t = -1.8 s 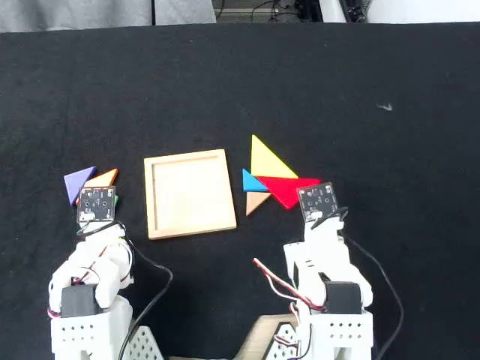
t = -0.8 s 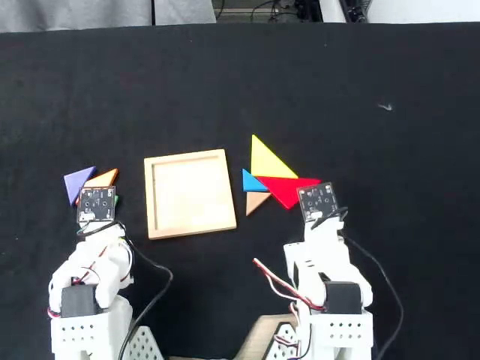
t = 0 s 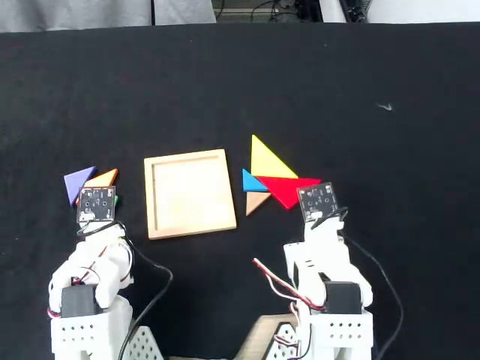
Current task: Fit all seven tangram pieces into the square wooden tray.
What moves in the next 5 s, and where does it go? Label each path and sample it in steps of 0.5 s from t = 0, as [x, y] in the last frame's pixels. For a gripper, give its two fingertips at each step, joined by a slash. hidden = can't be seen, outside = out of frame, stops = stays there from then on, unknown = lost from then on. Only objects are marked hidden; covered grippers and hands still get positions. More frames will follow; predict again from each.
left gripper: [105, 229]/[113, 230] [105, 229]/[113, 230] [105, 229]/[113, 230] [105, 229]/[113, 230] [105, 229]/[113, 230] [105, 229]/[113, 230] [104, 225]/[111, 227] [103, 222]/[110, 224] [98, 193]/[107, 193] [95, 201]/[104, 201] [85, 201]/[94, 200]
right gripper: [306, 234]/[313, 232] [306, 234]/[313, 232] [306, 234]/[313, 232] [306, 234]/[313, 232] [306, 234]/[313, 232] [306, 234]/[313, 232] [306, 234]/[313, 232] [306, 234]/[313, 232] [306, 234]/[313, 232] [305, 209]/[312, 208] [304, 171]/[310, 170]

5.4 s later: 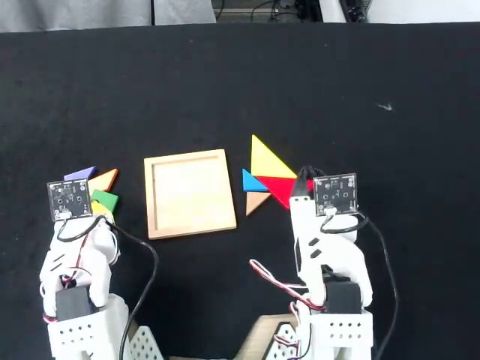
large red triangle: [289, 189] [289, 189] [289, 189] [289, 189] [288, 195] [287, 204] hidden hidden hidden hidden [287, 202]
right gripper: [305, 167]/[311, 166] [316, 151]/[346, 145] [317, 153]/[346, 143] [313, 165]/[338, 147] [315, 188]/[338, 165] [306, 205]/[327, 182] [282, 221]/[305, 197] [272, 221]/[295, 197] [271, 218]/[293, 196] [273, 214]/[293, 194] [275, 210]/[294, 191]

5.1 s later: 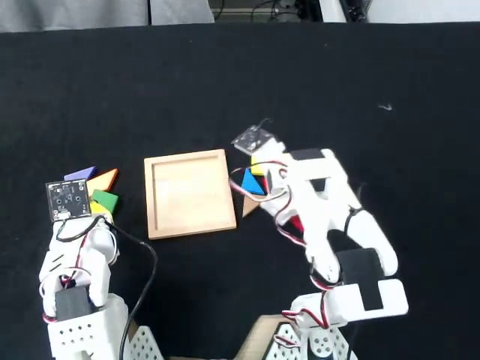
large red triangle: [287, 202] [263, 193] [240, 184] [213, 189] [194, 203] [190, 209] stops
left gripper: [83, 201]/[92, 200] [73, 206]/[82, 205] [64, 211]/[72, 209] [59, 222]/[67, 220] [64, 231]/[73, 228] stops
right gripper: [276, 209]/[294, 191] [260, 202]/[271, 181] [244, 194]/[248, 171] [219, 200]/[217, 175] [199, 214]/[194, 189] [196, 219]/[190, 194] [195, 221]/[188, 196] [195, 217]/[188, 190] [193, 209]/[188, 182] [193, 185]/[196, 169] [190, 190]/[193, 178]

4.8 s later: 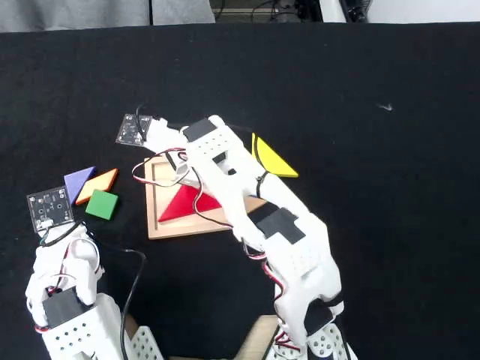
right gripper: [192, 185]/[195, 173] [187, 197]/[189, 185] [191, 209]/[191, 196] [235, 183]/[245, 167] [253, 169]/[272, 148] [255, 169]/[274, 149] [257, 174]/[274, 153] [257, 178]/[273, 155] [258, 177]/[275, 155] [259, 174]/[276, 154] [260, 165]/[276, 146]

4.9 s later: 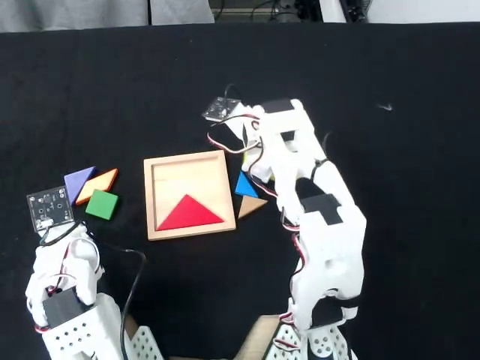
large yellow triangle: [268, 159] [270, 148] [265, 146] [260, 145] [258, 144] [251, 141] [246, 139] [210, 167] [174, 190] [166, 193] [166, 195]
right gripper: [259, 167]/[275, 148] [263, 155]/[277, 137] [259, 154]/[276, 136] [254, 154]/[270, 136] [243, 153]/[259, 133] [240, 148]/[256, 130] [234, 142]/[256, 134] [198, 169]/[222, 165] [162, 192]/[186, 189] [154, 194]/[178, 191] [153, 193]/[179, 190]

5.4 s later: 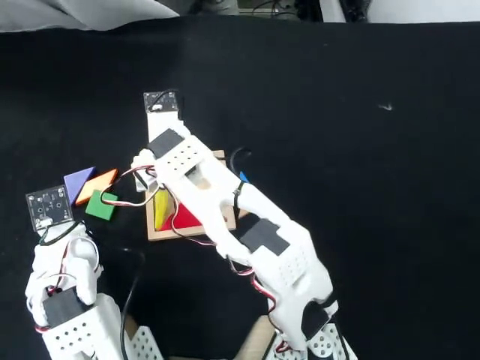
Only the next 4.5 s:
left gripper: [67, 230]/[75, 228] [67, 230]/[75, 228] [67, 230]/[75, 228] [67, 230]/[75, 228] [67, 230]/[75, 228] [66, 230]/[74, 227] [70, 228]/[78, 226] [73, 228]/[81, 226] [76, 230]/[84, 228] [78, 231]/[86, 229]
right gripper: [153, 193]/[180, 190] [172, 181]/[190, 178] [174, 191]/[185, 186] [179, 187]/[188, 182] [178, 195]/[187, 190] [206, 176]/[215, 171] [277, 162]/[288, 159] [304, 191]/[318, 189] [280, 210]/[297, 206] [259, 198]/[276, 191]

